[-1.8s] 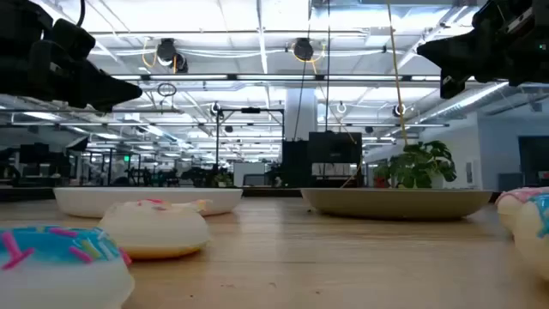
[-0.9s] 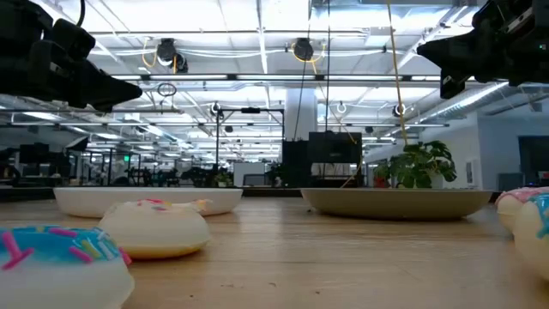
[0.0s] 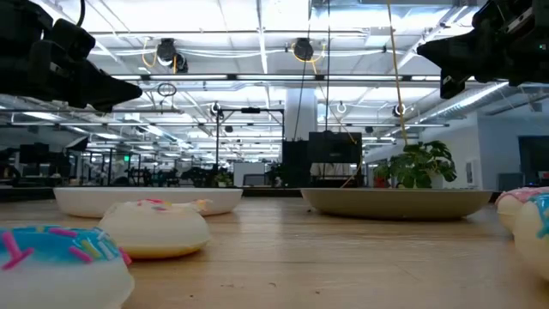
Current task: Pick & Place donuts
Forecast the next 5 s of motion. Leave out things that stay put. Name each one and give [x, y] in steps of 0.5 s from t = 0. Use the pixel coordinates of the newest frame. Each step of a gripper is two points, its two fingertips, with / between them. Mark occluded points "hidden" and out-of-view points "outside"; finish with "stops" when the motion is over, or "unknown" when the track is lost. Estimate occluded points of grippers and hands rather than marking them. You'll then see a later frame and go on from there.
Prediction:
robot's left gripper: [144, 92]/[142, 91] [144, 92]/[142, 91] [144, 92]/[142, 91] [144, 92]/[142, 91] [144, 92]/[142, 91] [144, 92]/[142, 91] [144, 92]/[142, 91] [144, 92]/[142, 91] [144, 92]/[142, 91] [144, 86]/[142, 83] [131, 23]/[127, 19]
robot's right gripper: [421, 52]/[421, 52] [421, 52]/[421, 52] [421, 52]/[421, 52] [421, 52]/[421, 52] [421, 52]/[421, 52] [421, 52]/[421, 52] [421, 52]/[421, 52] [421, 52]/[421, 52] [421, 52]/[421, 52] [423, 39]/[423, 39] [422, 41]/[422, 41]

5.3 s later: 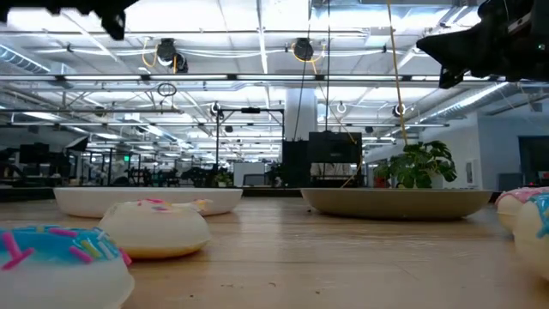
robot's left gripper: outside [124, 22]/[123, 17] [36, 79]/[27, 72] outside outside outside outside outside outside outside [47, 51]/[44, 48]
robot's right gripper: [420, 47]/[420, 47] [418, 69]/[418, 69] [419, 54]/[419, 54] [420, 44]/[420, 44] [421, 37]/[421, 37] stops

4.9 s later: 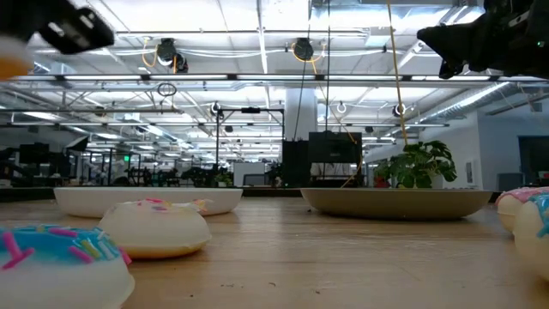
pale frosted donut: [3, 58] [139, 68] [178, 173] hidden hidden hidden hidden hidden hidden hidden hidden
robot's left gripper: [8, 62]/[5, 60] [150, 78]/[149, 77] [180, 176]/[179, 176] [186, 197]/[185, 197] [186, 149]/[183, 138] [131, 96]/[131, 96] [59, 90]/[58, 89] [146, 76]/[144, 75] [202, 104]/[200, 103] [218, 106]/[215, 105] [214, 125]/[194, 119]

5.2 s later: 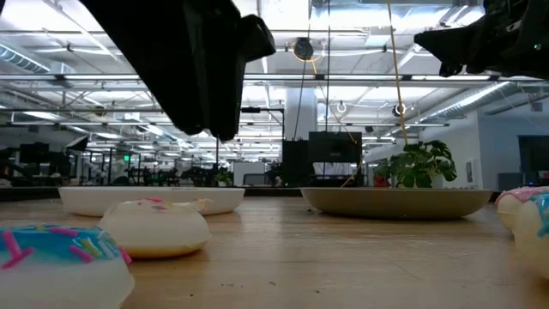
white donut with sprinkles: [154, 229] [153, 231] [152, 233] [155, 214] [163, 154] [171, 93] [152, 3] [141, 14] [142, 108] [122, 173] [106, 191]
robot's left gripper: [228, 137]/[193, 130] [201, 195]/[147, 201] [202, 212]/[146, 221] [182, 253]/[137, 258] [155, 245]/[150, 245] [172, 106]/[171, 105] [173, 5]/[170, 2] [151, 30]/[150, 29] [154, 127]/[153, 126] [133, 184]/[132, 183] [114, 203]/[111, 201]

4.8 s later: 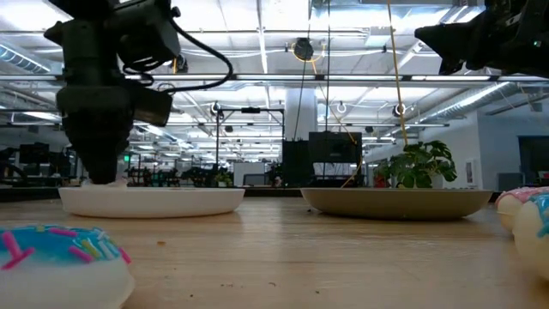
white donut with sprinkles: [105, 191] [108, 193] [111, 195] [115, 196] [120, 196] stops
robot's left gripper: [112, 201]/[110, 200] [132, 189]/[126, 183] [126, 174]/[124, 174] [124, 201]/[123, 201] [141, 177]/[139, 177] [164, 100]/[163, 99] [117, 26]/[117, 25] [108, 5]/outside outside [120, 18]/[116, 12] [120, 23]/[113, 16]

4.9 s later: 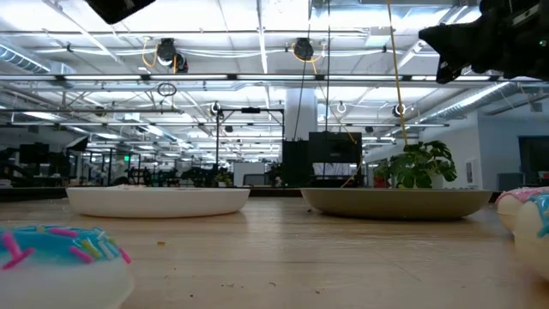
red frosted donut: hidden hidden hidden hidden hidden hidden [2, 44] hidden [166, 102] [211, 142] [221, 176]
robot's left gripper: [125, 12]/[118, 5] [71, 59]/[55, 50] outside outside outside outside outside outside [164, 87]/[163, 87] [233, 164]/[233, 164] [228, 177]/[228, 177]
robot's right gripper: [422, 38]/[422, 38] [431, 26]/[431, 26] stops

